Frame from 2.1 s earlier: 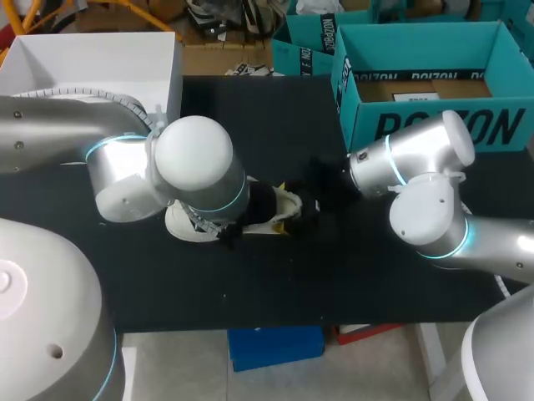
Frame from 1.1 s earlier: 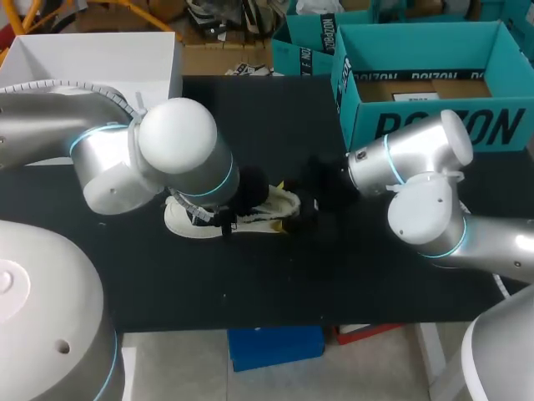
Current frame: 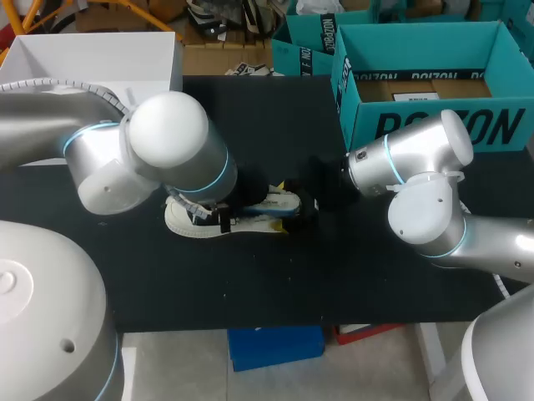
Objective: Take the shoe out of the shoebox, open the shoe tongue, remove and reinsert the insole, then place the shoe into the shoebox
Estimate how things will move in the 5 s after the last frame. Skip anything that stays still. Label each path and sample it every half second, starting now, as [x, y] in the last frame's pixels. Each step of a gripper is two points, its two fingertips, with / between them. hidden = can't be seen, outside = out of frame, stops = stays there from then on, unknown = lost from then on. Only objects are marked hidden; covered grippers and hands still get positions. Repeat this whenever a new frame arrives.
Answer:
blue and white insole: [240, 211] [240, 211] [241, 211] [242, 211] [245, 211] [246, 210] [251, 209] [261, 204] [271, 183] [270, 164] [263, 156]
robot's left gripper: [237, 206]/[238, 213] [250, 200]/[251, 217] [264, 203]/[263, 220] [269, 203]/[268, 219] [275, 205]/[274, 218] [274, 212]/[274, 214] [274, 213]/[274, 216] [284, 203]/[284, 206] [292, 172]/[291, 175] [268, 141]/[268, 143] [265, 141]/[264, 143]

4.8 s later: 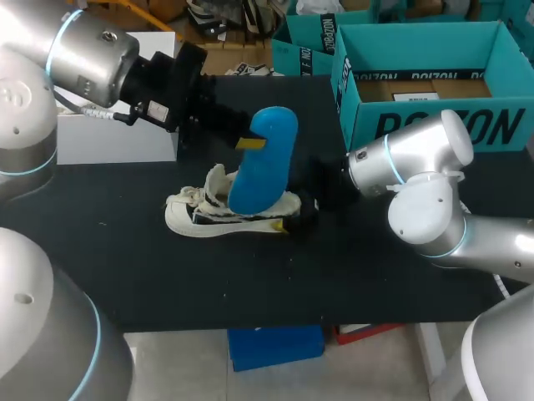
blue and white insole: [263, 162] [264, 148] [264, 98] [267, 87] [269, 82] stops
robot's left gripper: [265, 141]/[264, 144] [261, 117]/[261, 119] [255, 59]/[254, 60] [255, 39]/[254, 40] stops
robot's right gripper: [270, 226]/[273, 199] [270, 226]/[273, 199] [270, 226]/[273, 199] [270, 226]/[273, 198] [276, 222]/[280, 190] [289, 217]/[290, 186] [296, 200]/[294, 168] [292, 198]/[291, 166] [289, 198]/[288, 166] [283, 195]/[284, 162] [290, 199]/[292, 164]

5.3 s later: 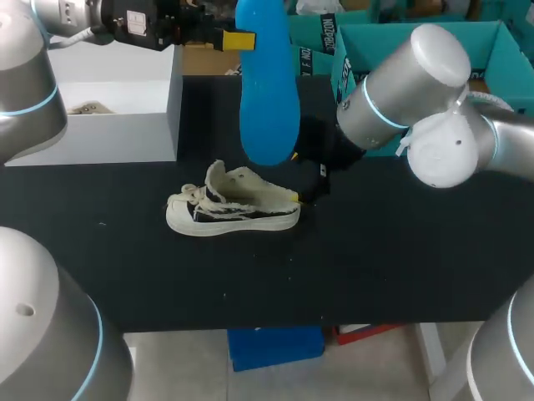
black and white canvas sneaker: [233, 203] [233, 203] [233, 203] [233, 203] [233, 203] [233, 203] [233, 203] [233, 203] [233, 202] [233, 202] [239, 192]
robot's right gripper: [292, 200]/[294, 165] [291, 204]/[292, 170] [288, 209]/[290, 176] [289, 213]/[291, 181] [292, 204]/[291, 171] [282, 188]/[279, 166] [261, 190]/[261, 174] [245, 197]/[245, 179] [239, 197]/[239, 185] [237, 193]/[237, 193] [240, 189]/[240, 189]

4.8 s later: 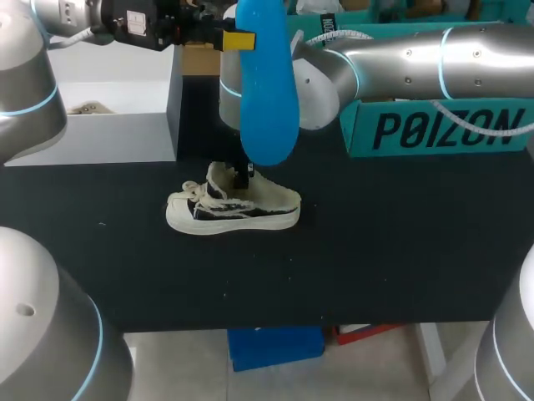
black and white canvas sneaker: [233, 202] [249, 176] [267, 152] [270, 153] [266, 169] [268, 183] stops
robot's left gripper: [255, 39]/[254, 40] [255, 39]/[254, 40] [255, 39]/[254, 40] [255, 39]/[254, 40] [255, 39]/[254, 40] [255, 39]/[254, 40] [255, 39]/[254, 40] [255, 39]/[254, 40] [255, 39]/[254, 40] [255, 39]/[254, 40] [256, 50]/[255, 52]
robot's right gripper: [237, 193]/[237, 193] [258, 167]/[258, 166] [281, 141]/[281, 141] [288, 147]/[288, 147] [288, 167]/[289, 167] [290, 183]/[290, 183] [286, 177]/[309, 175] [284, 147]/[326, 152] [296, 134]/[337, 148] [304, 135]/[342, 152] [308, 120]/[341, 143]

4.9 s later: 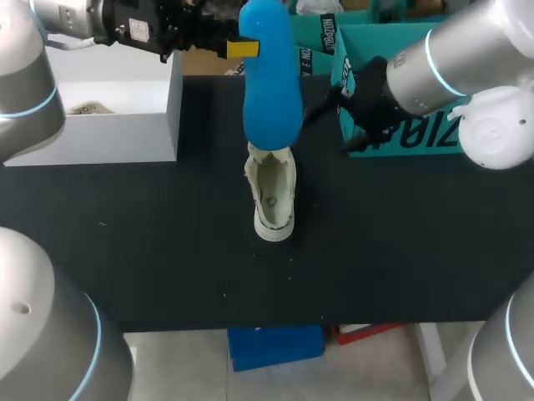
blue and white insole: [271, 76] [257, 87] [244, 114] [243, 114] [232, 159] [221, 203] [228, 192] [235, 182] stops
robot's left gripper: [258, 47]/[257, 48] [244, 73]/[243, 76] [235, 113]/[234, 116] [233, 119]/[232, 122] [241, 146]/[240, 149] [209, 233]/[209, 235] [216, 246]/[216, 247] [232, 215]/[232, 216] stops
robot's right gripper: [305, 124]/[339, 146] [313, 116]/[339, 146] [321, 106]/[337, 141] [322, 104]/[330, 139] [324, 106]/[329, 140] [325, 106]/[330, 141] [325, 106]/[330, 141] [325, 106]/[330, 140] [325, 106]/[330, 141] [308, 121]/[314, 151] [281, 135]/[293, 162]

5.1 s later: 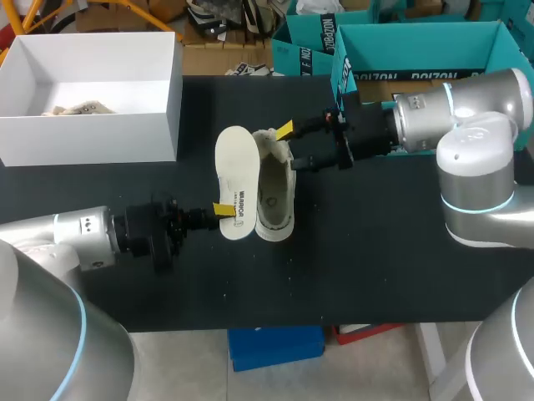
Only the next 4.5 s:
robot's left gripper: [234, 212]/[234, 213] [234, 212]/[234, 213] [234, 212]/[234, 213] [234, 212]/[234, 213] [234, 212]/[234, 213] [217, 194]/[210, 212] [214, 174]/[190, 193] [227, 159]/[193, 176] [231, 163]/[193, 178] [252, 147]/[211, 165]
robot's right gripper: [275, 138]/[288, 165] [256, 151]/[268, 178] [243, 155]/[254, 181] [241, 164]/[246, 176] [243, 169]/[244, 170] stops

